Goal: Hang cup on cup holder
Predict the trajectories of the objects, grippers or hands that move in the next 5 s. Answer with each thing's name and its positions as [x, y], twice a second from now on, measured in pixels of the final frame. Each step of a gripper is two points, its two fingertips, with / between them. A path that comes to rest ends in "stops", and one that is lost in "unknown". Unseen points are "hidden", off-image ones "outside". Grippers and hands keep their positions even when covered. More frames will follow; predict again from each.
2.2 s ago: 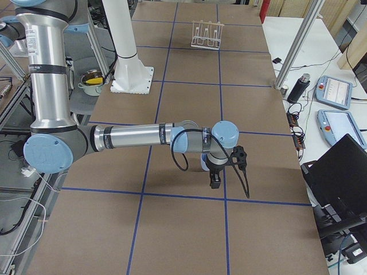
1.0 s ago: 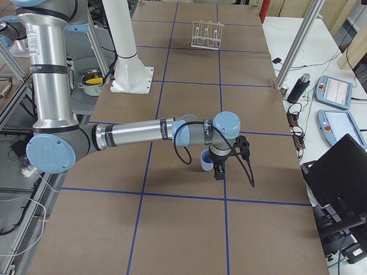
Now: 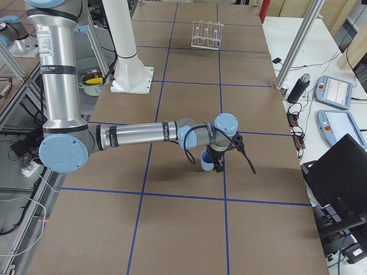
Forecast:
light blue cup: [207, 161] [207, 161] [207, 161] hidden hidden hidden hidden hidden hidden hidden [192, 19]
robot's left gripper: outside outside outside outside outside outside outside [219, 0]/outside [217, 5]/outside [209, 16]/[215, 5] [201, 13]/outside
robot's right gripper: [208, 152]/[215, 169] [210, 156]/[216, 173] [208, 157]/[214, 173] [208, 162]/[210, 168] [211, 153]/[211, 154] [212, 113]/[212, 114] [217, 81]/[218, 82] [216, 59]/[216, 60] [204, 44]/[205, 44] [199, 35]/[199, 36] [194, 29]/[194, 30]

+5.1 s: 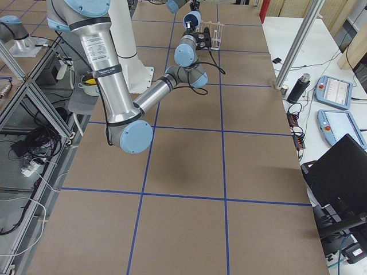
light blue cup: [192, 19] [191, 18] [191, 16] [190, 15] [190, 16] [189, 16] [188, 16] [188, 16] [188, 16] [190, 16] [200, 15]
robot's left gripper: [200, 13]/outside [195, 13]/outside [192, 15]/outside [188, 17]/[196, 2] [187, 18]/[195, 3] [187, 19]/[195, 6] [187, 19]/[194, 8] [186, 18]/[193, 7] [186, 19]/[193, 8] [189, 16]/[195, 5] [199, 15]/[203, 6]
robot's right gripper: [194, 28]/[194, 29] [191, 23]/[191, 24] [191, 23]/[191, 24] [191, 24]/[191, 25] [191, 25]/[191, 26] [189, 25]/[190, 26] [189, 25]/[189, 26] [189, 23]/[190, 28] [188, 19]/[192, 36] [196, 30]/[199, 48] [218, 54]/[223, 73]

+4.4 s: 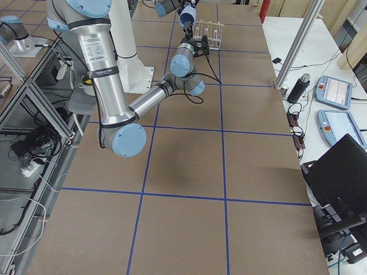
light blue cup: [188, 16] [198, 15] [206, 14] [212, 11] [217, 9] [219, 8] [221, 12] [221, 19] [220, 23] [220, 26] [218, 30]
robot's left gripper: [187, 17]/[193, 6] [196, 15]/[201, 5] [208, 11]/[211, 4] [216, 5]/[218, 2] [217, 3]/[219, 2] [219, 1]/[220, 3] [225, 3]/[225, 8] [223, 12]/[223, 18] [222, 16]/[222, 21] [223, 19]/[223, 25] [221, 22]/[221, 28]
robot's right gripper: [193, 26]/[196, 44] [212, 48]/[216, 66] [233, 75]/[239, 93] [242, 96]/[247, 115] [243, 105]/[244, 123] [236, 128]/[239, 144] [231, 138]/[236, 154] stops

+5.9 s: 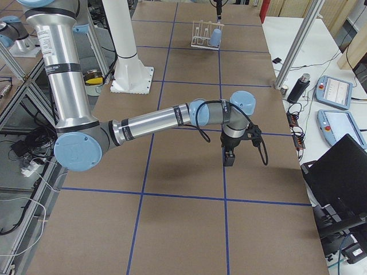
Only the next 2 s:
robot's left gripper: [221, 14]/[220, 20] outside/[219, 0] outside stops
robot's right gripper: [224, 147]/[226, 164] [218, 154]/[219, 172] [216, 159]/[215, 178] [209, 166]/[207, 185] [209, 165]/[207, 185]

